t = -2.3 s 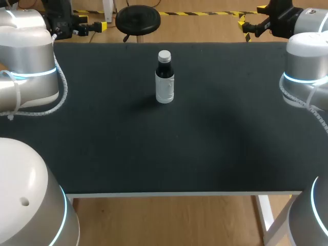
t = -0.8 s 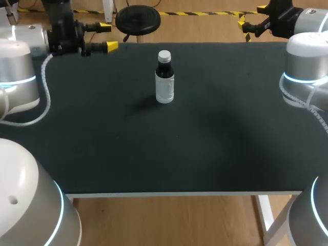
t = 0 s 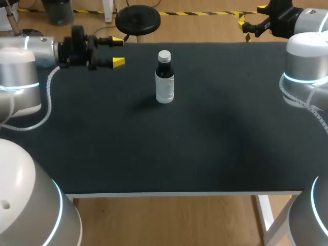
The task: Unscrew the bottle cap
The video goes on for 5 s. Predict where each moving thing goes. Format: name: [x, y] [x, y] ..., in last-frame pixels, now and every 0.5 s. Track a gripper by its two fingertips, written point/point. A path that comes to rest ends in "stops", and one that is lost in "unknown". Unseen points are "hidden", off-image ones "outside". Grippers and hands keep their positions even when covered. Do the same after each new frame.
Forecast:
robot's left gripper: [124, 42]/[125, 58] [134, 49]/[134, 65] [147, 53]/[146, 69] [153, 54]/[151, 70] [159, 55]/[156, 70] [164, 55]/[161, 70] [169, 55]/[165, 71] [172, 56]/[168, 72] [173, 56]/[169, 71] [171, 60]/[170, 67] [171, 59]/[169, 66]

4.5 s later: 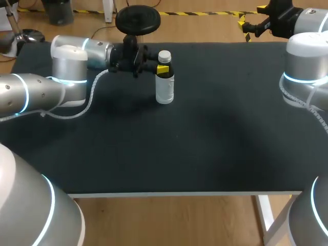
robot's right gripper: [238, 22]/[255, 9] [238, 22]/[255, 9] [238, 22]/[255, 9] [238, 22]/[255, 9] [238, 22]/[255, 9] [234, 22]/[250, 9] [227, 27]/[239, 14] [216, 37]/[226, 23] [199, 48]/[207, 33] [184, 63]/[191, 48] [182, 65]/[189, 49]

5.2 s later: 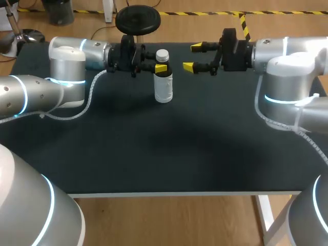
robot's right gripper: [182, 65]/[189, 49] [177, 70]/[183, 54] [161, 69]/[167, 53] [160, 65]/[167, 49] [157, 61]/[166, 46] [155, 60]/[165, 45] [153, 58]/[163, 43] [150, 57]/[162, 43] [148, 57]/[162, 44] [149, 58]/[163, 46] [153, 55]/[160, 49]

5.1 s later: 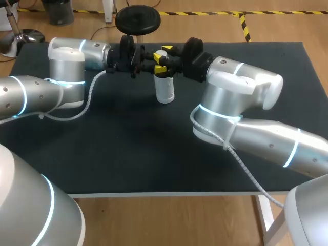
robot's right gripper: [153, 55]/[160, 49] [153, 57]/[158, 51] [155, 57]/[159, 51] [159, 56]/[160, 50] [160, 58]/[158, 52] [160, 60]/[155, 55] [161, 60]/[155, 55] [161, 60]/[155, 55] [171, 61]/[156, 48] [173, 52]/[158, 39] [173, 46]/[160, 34]

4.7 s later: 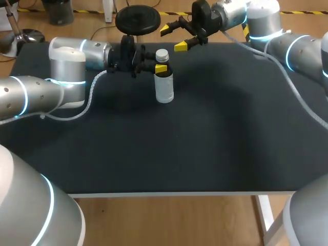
robot's right gripper: [173, 48]/[160, 35] [174, 47]/[160, 35] [176, 52]/[163, 40] [175, 50]/[167, 38] [169, 48]/[168, 34] [164, 48]/[172, 35] [157, 53]/[170, 40] [152, 56]/[167, 43] [149, 55]/[163, 42] [148, 56]/[161, 44] [151, 52]/[157, 47]

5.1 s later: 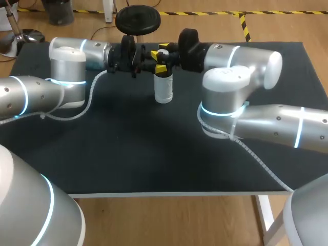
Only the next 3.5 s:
white bottle cap: [162, 55] [163, 55] [163, 55] [164, 55] [165, 55] [163, 51] [176, 47] [202, 61]
robot's right gripper: [151, 53]/[157, 48] [151, 55]/[155, 49] [154, 56]/[155, 50] [156, 58]/[153, 51] [160, 59]/[154, 53] [159, 56]/[152, 51] [171, 50]/[164, 44] [203, 63]/[197, 58]

